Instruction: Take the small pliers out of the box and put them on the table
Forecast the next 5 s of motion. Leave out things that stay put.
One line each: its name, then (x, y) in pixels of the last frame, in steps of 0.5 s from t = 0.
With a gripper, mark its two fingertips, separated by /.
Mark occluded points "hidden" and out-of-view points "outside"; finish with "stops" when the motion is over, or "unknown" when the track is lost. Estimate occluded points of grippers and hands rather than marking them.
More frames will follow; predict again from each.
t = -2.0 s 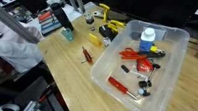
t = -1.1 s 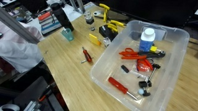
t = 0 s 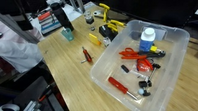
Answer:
gripper: (30, 28)/(29, 13) (87, 39)/(86, 20) (93, 41)/(92, 22) (104, 43)/(106, 24) (122, 55)/(129, 37) (125, 54)/(134, 36) (130, 61)/(143, 49) (131, 60)/(146, 50) (132, 63)/(149, 56) (131, 67)/(149, 63) (133, 67)/(150, 64)

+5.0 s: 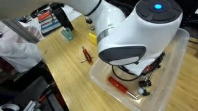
small red and purple pliers: (144, 63) hidden hidden hidden hidden hidden hidden (125, 57) hidden (101, 41) (88, 41)
clear plastic box: (141, 65) (141, 65) (141, 65) (141, 65) (140, 65) (138, 65) (138, 64) (138, 64) (137, 64) stops
large orange-handled cutters: (143, 55) hidden (145, 55) (144, 55) (144, 54) hidden hidden (137, 60) stops
metal rod with black knob: (153, 72) (154, 71) (157, 70) (156, 69) (155, 67) (154, 67) (154, 67) (154, 67) (151, 68) stops
gripper: (133, 67)/(150, 64) (140, 65)/(149, 64) (141, 64)/(144, 64) (141, 64)/(143, 63) (137, 63)/(139, 63) (130, 66)/(133, 66) (125, 64)/(128, 63) (122, 62)/(125, 61) (120, 57)/(122, 55) (107, 49)/(108, 47) (93, 45)/(94, 43)

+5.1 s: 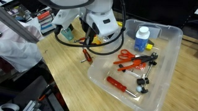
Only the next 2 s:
small red and purple pliers: (84, 41) (78, 43) (72, 44) (67, 46) (69, 46)
gripper: (89, 46)/(90, 44) (78, 50)/(78, 48) (69, 47)/(69, 45) (72, 47)/(72, 46) (76, 48)/(77, 42)

